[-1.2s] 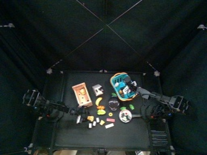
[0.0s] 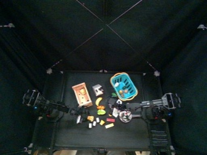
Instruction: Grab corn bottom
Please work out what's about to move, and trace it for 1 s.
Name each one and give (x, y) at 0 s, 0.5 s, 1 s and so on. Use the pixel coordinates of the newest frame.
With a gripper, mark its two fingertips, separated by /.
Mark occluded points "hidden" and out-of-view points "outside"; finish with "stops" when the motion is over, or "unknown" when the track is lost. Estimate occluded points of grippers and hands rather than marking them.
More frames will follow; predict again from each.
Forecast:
right gripper: (107, 105)/(109, 98) (101, 116)/(103, 109) (96, 123)/(97, 116)

